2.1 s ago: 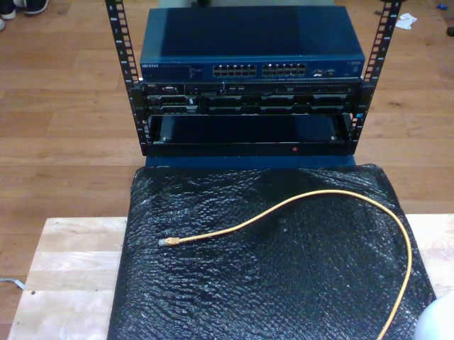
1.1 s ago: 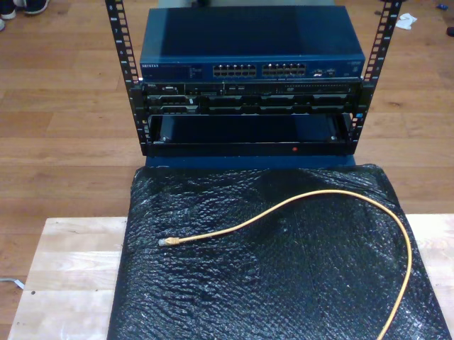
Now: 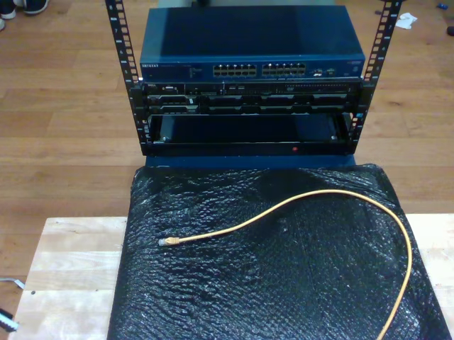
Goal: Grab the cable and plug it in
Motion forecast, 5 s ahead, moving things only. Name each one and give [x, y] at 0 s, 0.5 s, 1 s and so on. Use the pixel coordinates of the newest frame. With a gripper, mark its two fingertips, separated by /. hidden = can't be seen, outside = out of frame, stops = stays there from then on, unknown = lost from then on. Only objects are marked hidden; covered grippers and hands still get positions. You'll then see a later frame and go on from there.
robot's left gripper: [5, 330]/outside [19, 321]/outside [36, 304]/outside stops
robot's right gripper: outside outside outside [352, 147]/[347, 105] [269, 183]/[265, 142] [212, 220]/[208, 179] [200, 246]/[195, 205] [192, 259]/[191, 221] [185, 251]/[184, 222] [185, 245]/[185, 227] [185, 242]/[185, 232]

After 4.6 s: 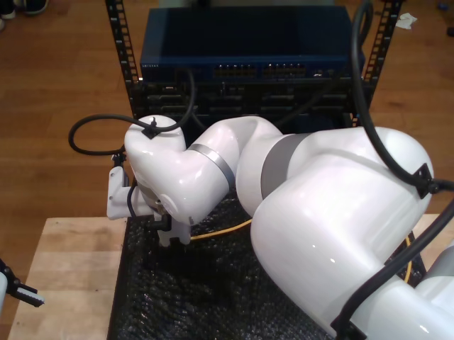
yellow ethernet cable: [333, 191] [333, 191] [336, 189] [355, 192] [389, 207] [402, 219] [402, 224] [397, 225] [384, 226] [378, 227] [377, 228]
robot's left gripper: [36, 303]/outside [36, 304]/outside [41, 306]/outside [65, 284]/[51, 337] [115, 247]/[103, 295] [195, 228]/[185, 273] [257, 201]/[249, 245] [267, 174]/[263, 216] [261, 177]/[258, 210] [264, 184]/[260, 214] [264, 188]/[261, 214]
robot's right gripper: [185, 244]/[184, 228] [185, 240]/[185, 234] [182, 221]/[182, 216] [215, 206]/[214, 201] [265, 210]/[264, 204] [309, 206]/[308, 200] [307, 198]/[307, 192] [301, 201]/[301, 195] [299, 216]/[299, 210] [298, 216]/[298, 211] [295, 214]/[295, 209]

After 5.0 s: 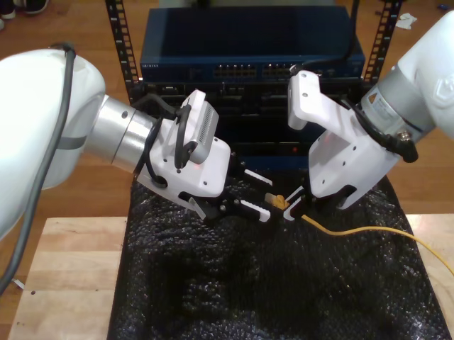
yellow ethernet cable: [377, 228] [375, 229] [375, 229] [369, 228] [364, 227] [362, 227] [362, 229] [352, 230] [339, 231] [335, 232] [334, 231]
robot's left gripper: [264, 188]/[261, 214] [265, 193]/[262, 213] [266, 199]/[265, 210] [266, 203]/[265, 208] [257, 192]/[257, 197] [219, 161]/[218, 164] [216, 155]/[213, 156] [208, 146]/[204, 147] [202, 147]/[197, 148] stops
robot's right gripper: [295, 214]/[295, 209] [292, 215]/[292, 210] [290, 216]/[290, 211] [286, 223]/[285, 202] [292, 198]/[287, 149] [308, 179]/[294, 114] [267, 178]/[252, 106] [246, 184]/[231, 111] [238, 168]/[227, 110] [225, 163]/[218, 124] [223, 154]/[218, 127]

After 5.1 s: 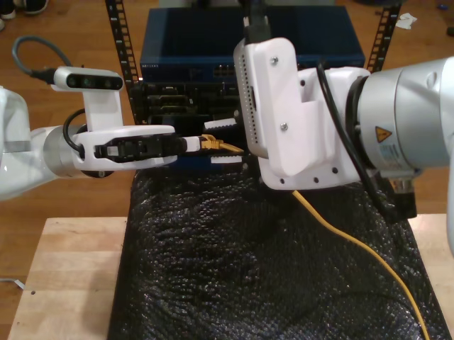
yellow ethernet cable: [334, 230] [349, 225] [351, 225] [346, 222] [341, 215] [387, 186] [406, 193] [409, 194] [411, 198] [411, 203] [411, 206]
robot's left gripper: [201, 149]/[195, 150] [200, 149]/[194, 150] [200, 150]/[194, 150] [208, 150]/[177, 153] [213, 142]/[173, 148] [192, 112]/[165, 124] [136, 144]/[127, 167] [67, 174]/[53, 208] outside outside outside
robot's right gripper: [223, 154]/[218, 128] [221, 153]/[218, 134] [219, 152]/[217, 137] [217, 150]/[215, 141] [216, 136]/[215, 127] [305, 159]/[305, 151] [358, 193]/[358, 187] [383, 195]/[383, 190] [388, 208]/[388, 202] [386, 213]/[386, 207] [385, 219]/[385, 214]

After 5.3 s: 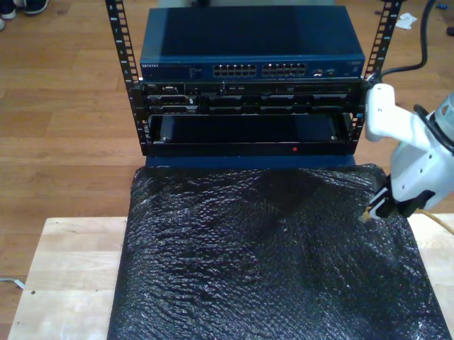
yellow ethernet cable: [411, 208] [404, 211] [396, 214] [393, 217] [397, 221] [401, 225] [399, 214] [397, 214] [391, 211] [388, 209] [394, 209]
robot's right gripper: [385, 215]/[385, 209] [369, 198]/[369, 193] [333, 199]/[332, 193] [323, 188]/[322, 182] [316, 166]/[315, 161] [301, 141]/[301, 135] [293, 109]/[293, 104] [294, 115]/[293, 110] [291, 115]/[290, 110] [285, 111]/[284, 106] [318, 97]/[319, 92]

